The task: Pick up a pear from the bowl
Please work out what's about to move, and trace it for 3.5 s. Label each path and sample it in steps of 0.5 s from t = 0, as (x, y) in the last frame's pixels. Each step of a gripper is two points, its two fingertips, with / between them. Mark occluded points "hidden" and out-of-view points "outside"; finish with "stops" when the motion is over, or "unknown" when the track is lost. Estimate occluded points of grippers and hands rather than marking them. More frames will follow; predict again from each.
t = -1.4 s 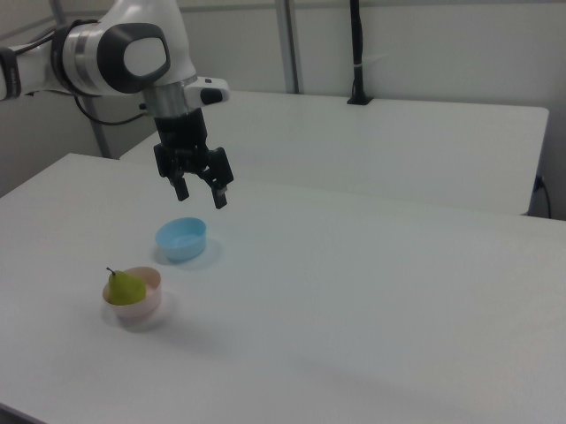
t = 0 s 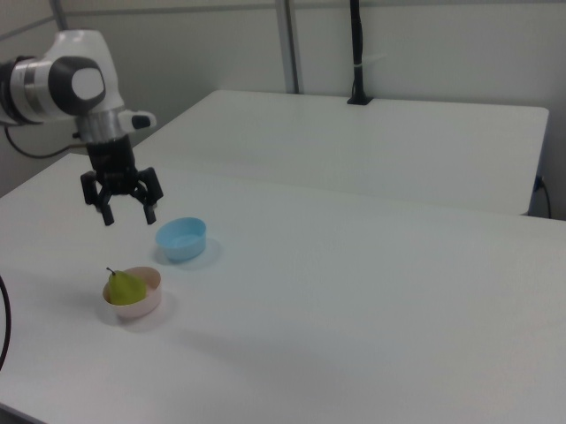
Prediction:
green pear: (126, 290) (126, 290) (126, 286) (124, 277) (122, 268) (154, 257) (202, 254) (225, 282)
gripper: (152, 224)/(113, 225) (144, 263)/(105, 267) (143, 282)/(107, 286) (139, 288)/(110, 292) (141, 278)/(112, 282) (156, 246)/(126, 248) (230, 259)/(201, 256) (248, 290)/(218, 287)

